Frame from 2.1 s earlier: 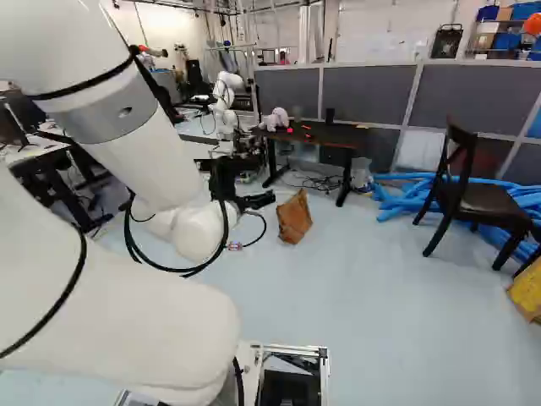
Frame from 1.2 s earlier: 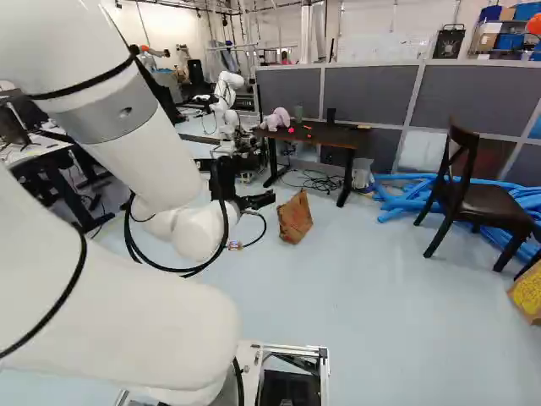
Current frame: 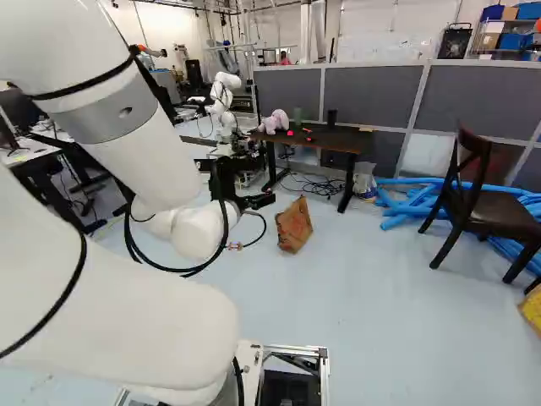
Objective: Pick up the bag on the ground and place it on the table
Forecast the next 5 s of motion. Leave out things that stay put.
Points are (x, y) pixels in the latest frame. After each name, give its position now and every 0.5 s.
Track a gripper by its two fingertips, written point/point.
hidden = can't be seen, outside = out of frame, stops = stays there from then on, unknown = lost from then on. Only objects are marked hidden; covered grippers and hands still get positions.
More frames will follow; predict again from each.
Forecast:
brown paper bag: (293, 227) (292, 234) (291, 241) (278, 251) (271, 264) (271, 279) (271, 288) stops
black robot gripper: (276, 200)/(272, 194) (276, 200)/(272, 194) (276, 200)/(272, 194) (276, 200)/(272, 194) (276, 200)/(272, 194) (276, 200)/(272, 193) (276, 197)/(272, 191) (276, 195)/(273, 190) (277, 199)/(274, 194) (280, 206)/(276, 200) (279, 213)/(276, 208)

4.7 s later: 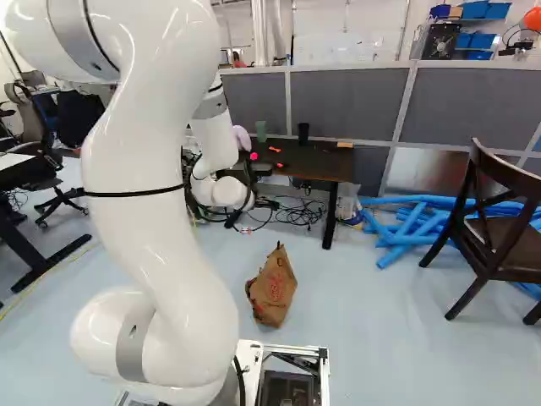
black robot gripper: (280, 208)/(276, 203) (279, 217)/(276, 211) (278, 229)/(278, 224) (277, 241)/(279, 236) (275, 252)/(280, 246) (275, 257)/(280, 251) (274, 263)/(279, 257) (274, 268)/(279, 262) (274, 274)/(279, 268) (274, 278)/(280, 272) (275, 283)/(280, 277)

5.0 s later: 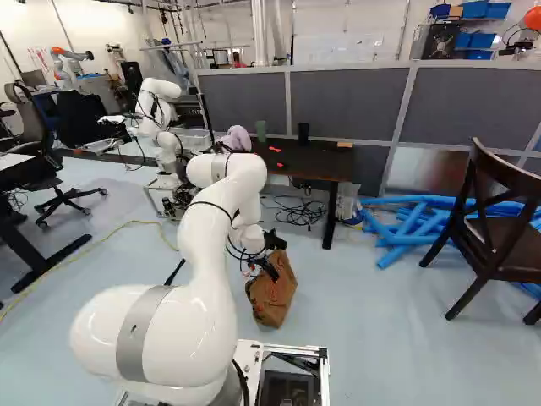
brown paper bag: (271, 288) (271, 288) (269, 288) (267, 287) (266, 286) (264, 285) (262, 286) (261, 286) (259, 286) stops
black robot gripper: (275, 283)/(280, 277) (273, 285)/(278, 278) (266, 280)/(269, 277) (265, 278)/(268, 276) (264, 277)/(266, 274) (263, 276)/(265, 273) (260, 276)/(263, 273) (259, 275)/(262, 273) (258, 274)/(261, 272) (256, 273)/(259, 270) (254, 271)/(256, 269)

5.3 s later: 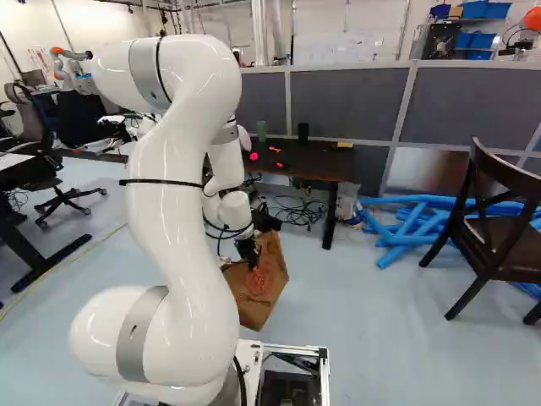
brown paper bag: (255, 282) (253, 278) (251, 274) (249, 271) (248, 267) (246, 260) (244, 253) (242, 246) (240, 237) (237, 228) (234, 220)
black robot gripper: (253, 270)/(255, 267) (251, 266)/(254, 263) (249, 262)/(252, 259) (248, 258)/(250, 255) (246, 255)/(249, 252) (246, 248)/(248, 245) (245, 241)/(248, 238) (245, 233)/(247, 231) (243, 224)/(246, 221) (241, 214)/(244, 212) (238, 206)/(241, 204)

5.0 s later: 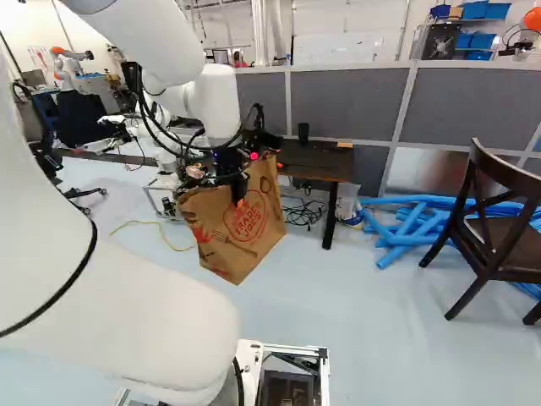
brown paper bag: (234, 220) (229, 214) (230, 204) (231, 194) (231, 188) stops
black robot gripper: (238, 206)/(241, 204) (235, 199)/(238, 196) (237, 187)/(239, 184) (238, 176)/(240, 173) (238, 168)/(241, 166) stops

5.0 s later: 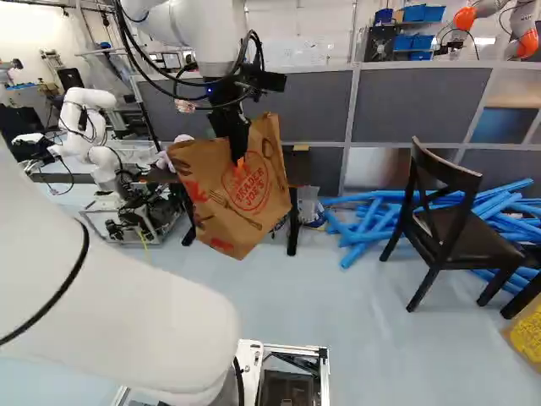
brown paper bag: (232, 186) (232, 186) (232, 186) (232, 186) (232, 186) (232, 186) (232, 186) (240, 182) (251, 177) (260, 170) (265, 165)
black robot gripper: (239, 166)/(242, 163) (239, 166)/(242, 163) (239, 166)/(242, 163) (239, 166)/(242, 163) (239, 166)/(242, 163) (239, 166)/(242, 163) (239, 166)/(242, 163) (245, 162)/(248, 160) (255, 157)/(258, 155) (262, 151)/(265, 148) (266, 145)/(269, 143)

